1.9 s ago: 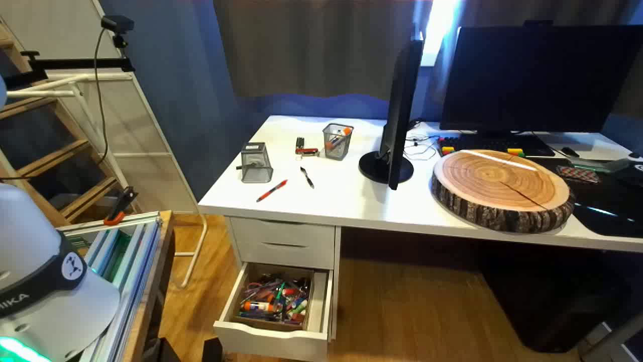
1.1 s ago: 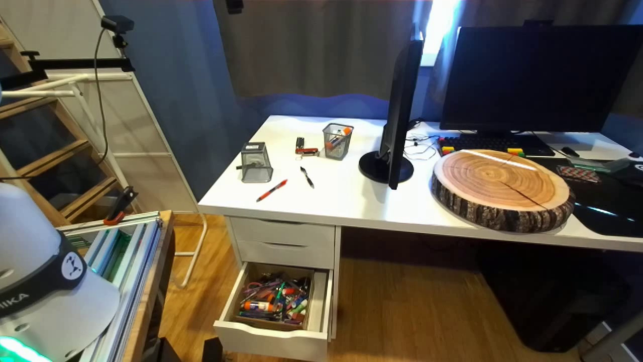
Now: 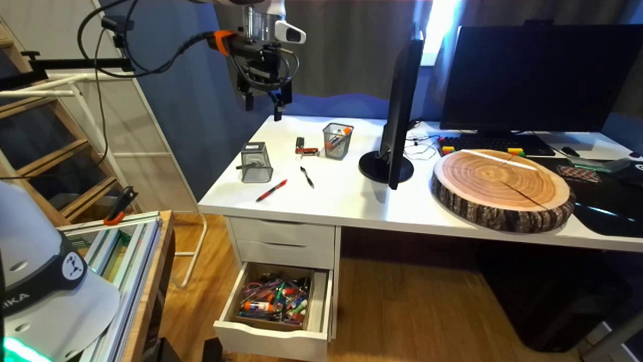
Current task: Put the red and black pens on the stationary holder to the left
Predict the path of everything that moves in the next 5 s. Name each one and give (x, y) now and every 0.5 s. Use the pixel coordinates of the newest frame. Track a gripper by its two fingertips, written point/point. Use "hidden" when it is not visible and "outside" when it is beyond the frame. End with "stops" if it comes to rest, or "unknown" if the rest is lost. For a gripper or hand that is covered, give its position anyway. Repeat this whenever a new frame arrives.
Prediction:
red pen: (272, 190) (272, 190) (272, 190) (272, 190) (272, 190) (272, 190) (273, 190) (275, 190) (279, 176) (280, 150) (268, 135)
gripper: (278, 120)/(252, 111) (277, 121)/(251, 112) (279, 147)/(253, 140) (286, 169)/(260, 163) (287, 180)/(261, 174) (287, 185)/(263, 180) (281, 188)/(271, 186) (278, 187)/(275, 187) (283, 175)/(280, 175) (284, 145)/(282, 145) (270, 132)/(267, 132)

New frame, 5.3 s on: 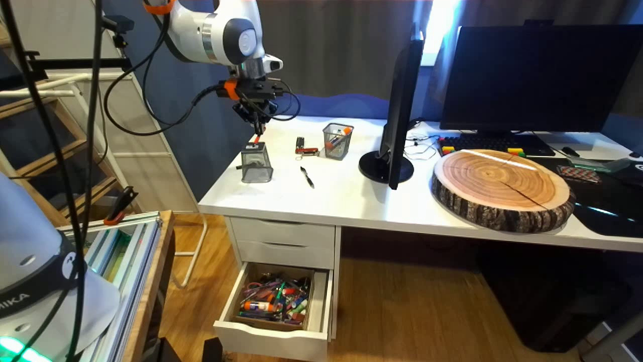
red pen: (260, 133) (254, 139) (251, 143) stops
gripper: (262, 133)/(259, 133) (257, 140)/(254, 139) (253, 142)/(250, 141) (253, 142)/(250, 141) (252, 143)/(250, 143) (257, 143)/(246, 141) (280, 135)/(254, 133) (297, 135)/(269, 137) (301, 141)/(273, 142) (316, 161)/(289, 163) (319, 170)/(294, 173)

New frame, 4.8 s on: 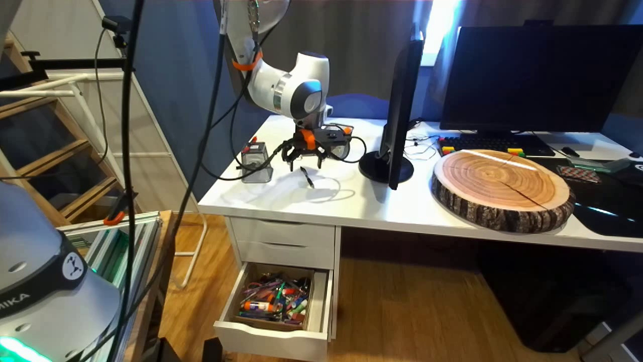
black pen: (307, 177) (307, 177) (309, 177) (314, 176) (309, 159) (292, 154) (275, 149) (259, 145) stops
gripper: (318, 167)/(293, 170) (318, 174)/(296, 177) (317, 175)/(307, 177) (315, 176)/(312, 176) (310, 160)/(307, 161) (287, 149)/(283, 149) (269, 146)/(265, 145) (262, 146)/(259, 145) stops

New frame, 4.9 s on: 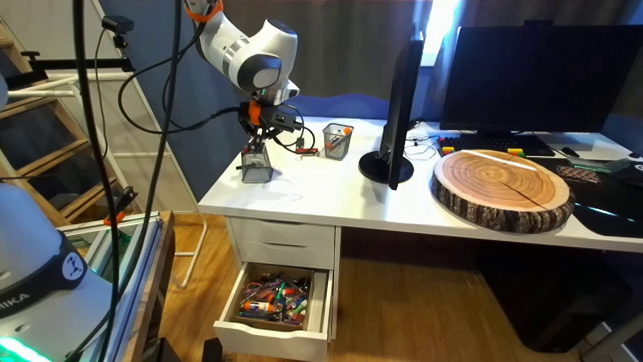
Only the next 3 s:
gripper: (260, 145)/(256, 145) (259, 146)/(255, 145) (261, 147)/(253, 145) (269, 146)/(246, 140) (275, 139)/(247, 134) (285, 114)/(255, 114) (289, 92)/(258, 95)

